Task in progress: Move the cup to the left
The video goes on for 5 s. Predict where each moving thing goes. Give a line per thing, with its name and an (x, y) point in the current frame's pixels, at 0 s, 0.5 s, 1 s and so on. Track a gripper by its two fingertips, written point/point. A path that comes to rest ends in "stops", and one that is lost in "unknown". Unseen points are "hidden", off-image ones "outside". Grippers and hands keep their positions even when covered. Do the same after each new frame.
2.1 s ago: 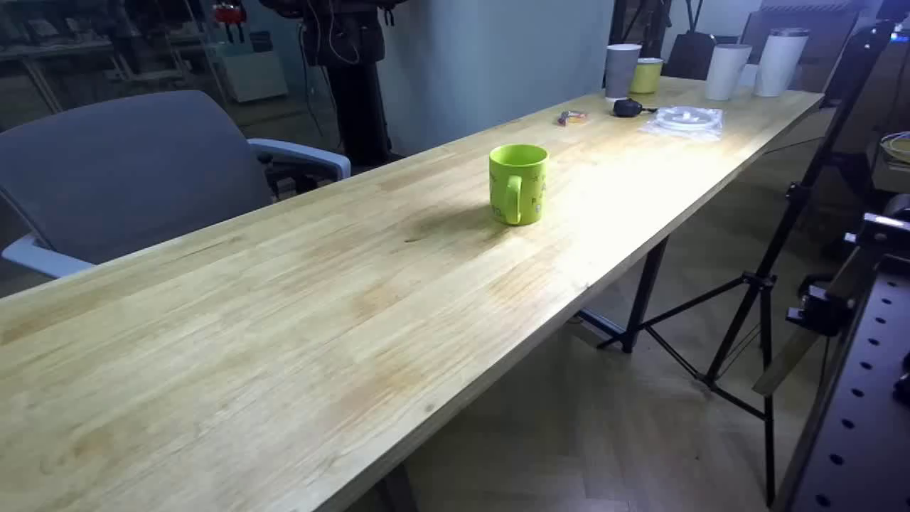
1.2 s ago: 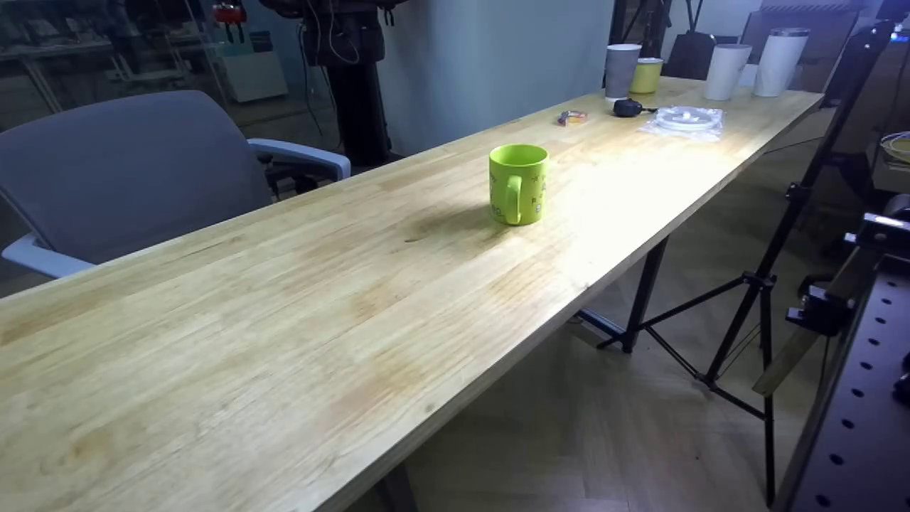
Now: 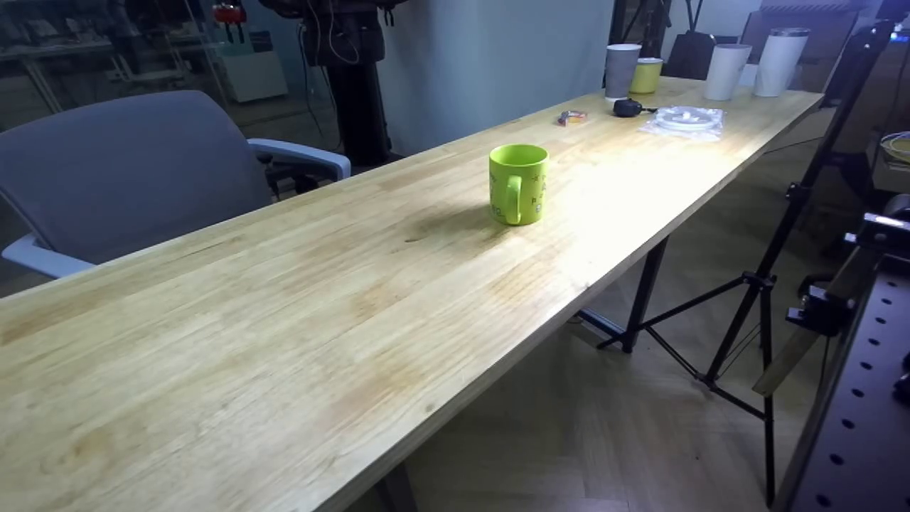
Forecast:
gripper: outside outside outside outside outside outside (534, 6)/(468, 9) (544, 71)/(485, 78) (552, 86)/(494, 94) stops

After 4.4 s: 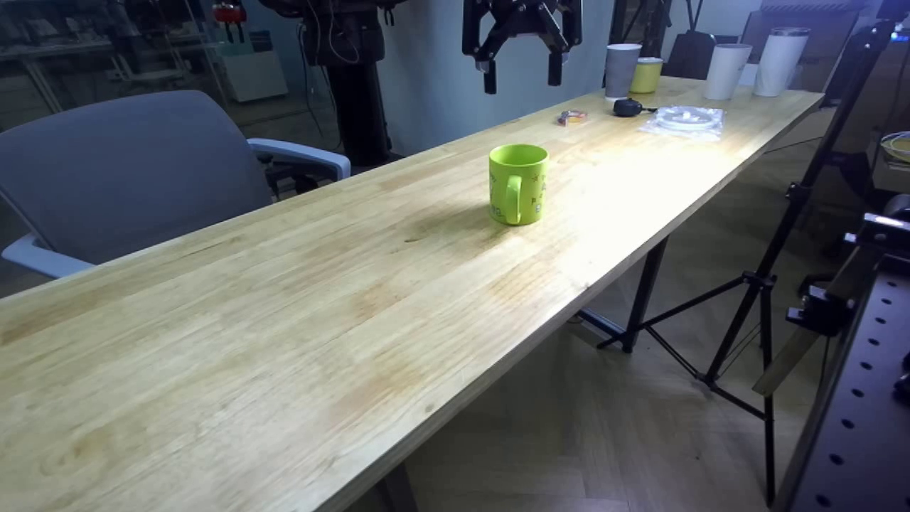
green mug: (518, 185) (518, 185) (518, 185) (518, 185) (518, 185) (518, 185) (521, 184) (518, 164) (513, 141) (476, 135) (423, 153)
gripper: (552, 85)/(494, 94) (552, 87)/(494, 95) (544, 112)/(488, 123) (523, 135)/(467, 146) (518, 150)/(463, 163) (520, 169)/(476, 180) (509, 183)/(493, 187) (500, 170)/(494, 172) (495, 143)/(489, 144) (460, 134)/(454, 135) (394, 153)/(387, 154)

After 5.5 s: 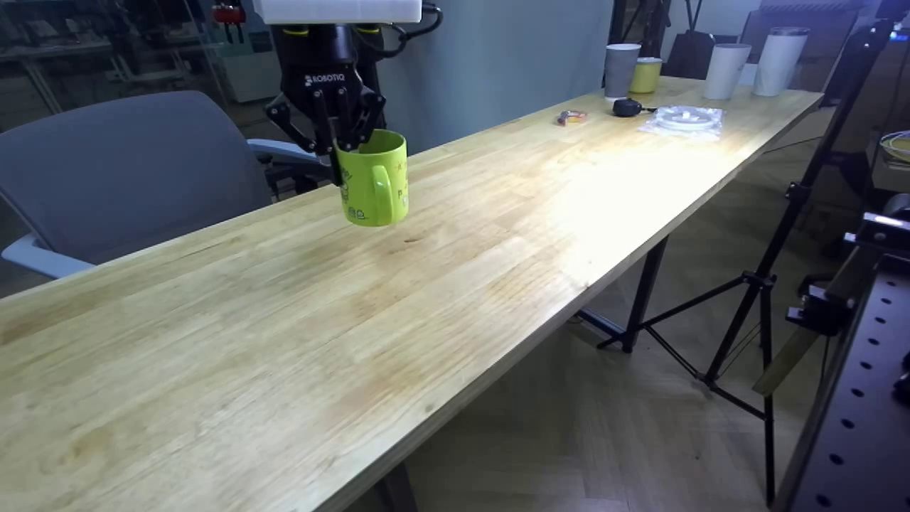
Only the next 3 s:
green mug: (373, 178) (357, 204) (362, 224) (378, 239) (386, 246) stops
gripper: (350, 182)/(342, 184) (327, 213)/(319, 215) (338, 238)/(330, 240) (355, 252)/(347, 255) (375, 251)/(359, 258) (404, 231)/(356, 253) (400, 194)/(335, 222)

